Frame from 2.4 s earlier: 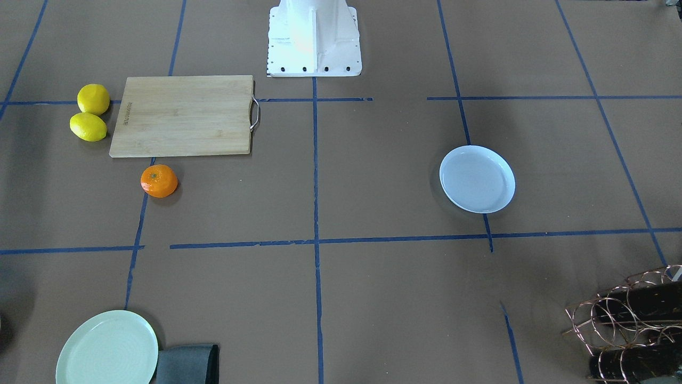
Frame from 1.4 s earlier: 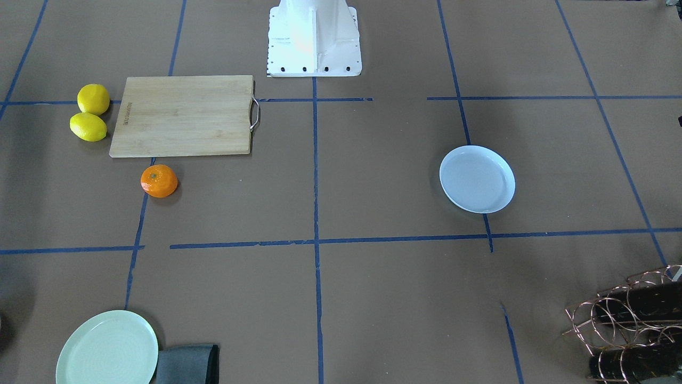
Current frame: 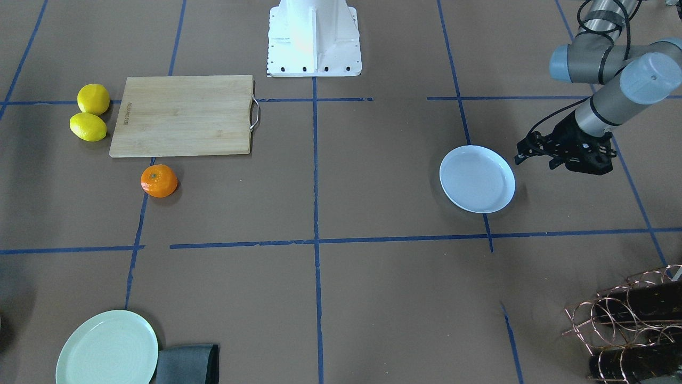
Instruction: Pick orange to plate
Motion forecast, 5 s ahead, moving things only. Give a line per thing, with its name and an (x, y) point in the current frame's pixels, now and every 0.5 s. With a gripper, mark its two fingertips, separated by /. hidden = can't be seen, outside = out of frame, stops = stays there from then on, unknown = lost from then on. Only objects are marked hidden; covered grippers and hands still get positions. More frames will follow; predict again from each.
light blue plate: (477, 179) (477, 179) (477, 179) (477, 179) (452, 174) (423, 168) (387, 165) (337, 166) (317, 168) stops
robot's left gripper: (545, 169)/(514, 164) (529, 176)/(500, 174) (523, 179)/(499, 178) (514, 180)/(501, 179) (505, 184)/(503, 184) (490, 179)/(489, 179) (407, 159)/(407, 159) (356, 166)/(355, 166) (347, 175)/(346, 175) (349, 176)/(340, 173) (358, 173)/(332, 166)
robot's right gripper: outside outside outside outside outside outside outside outside outside outside (77, 168)/(36, 178)

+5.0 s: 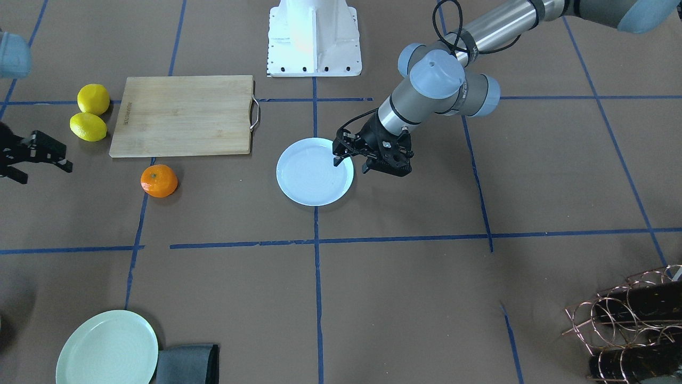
orange: (159, 181) (159, 181) (159, 181) (159, 181) (159, 181) (159, 181) (171, 180) (207, 177) (244, 174) (281, 171) (316, 169)
robot's left gripper: (358, 173)/(332, 166) (360, 174)/(334, 166) (361, 174)/(335, 166) (362, 174)/(336, 167) (362, 174)/(336, 167) (362, 173)/(335, 166) (361, 172)/(334, 164) (362, 167)/(334, 158) (382, 150)/(355, 139) (397, 145)/(370, 134) (398, 146)/(371, 135)
robot's right gripper: (69, 170)/(27, 180) (151, 162)/(112, 167) (167, 173)/(128, 176) (172, 178)/(134, 179) (181, 183)/(143, 185) (179, 185)/(141, 186) (175, 187)/(145, 188) (207, 186)/(177, 186) (292, 178)/(263, 173) (320, 176)/(292, 172) (328, 178)/(301, 173)

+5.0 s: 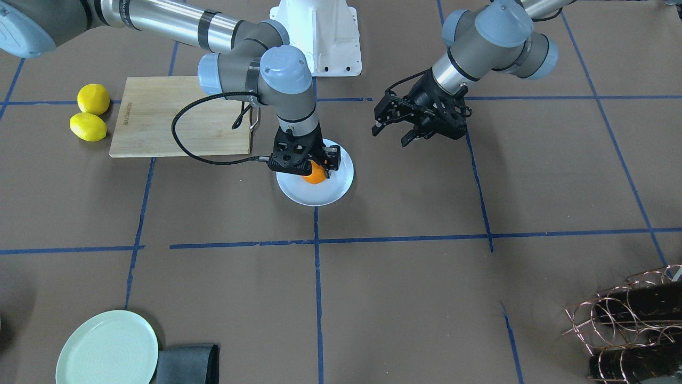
robot's left gripper: (398, 146)/(371, 135) (398, 145)/(371, 134) (412, 146)/(385, 136) (482, 161)/(453, 149) (608, 182)/(573, 167) outside/(677, 156) outside/(672, 139) outside/(670, 139) outside/(666, 138) outside/(660, 136) outside/(657, 133)
robot's right gripper: (328, 178)/(300, 173) (334, 178)/(300, 172) (293, 165)/(257, 159) (157, 156)/(121, 154) (26, 161)/outside outside outside stops

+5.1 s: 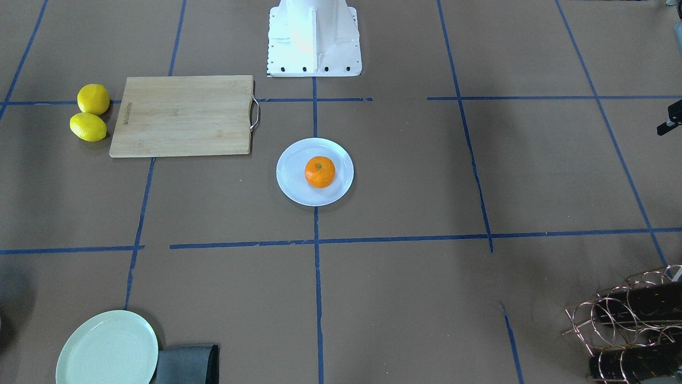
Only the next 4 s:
robot's left gripper: outside/(656, 134) outside/(663, 131) outside/(675, 130) outside outside outside outside outside outside

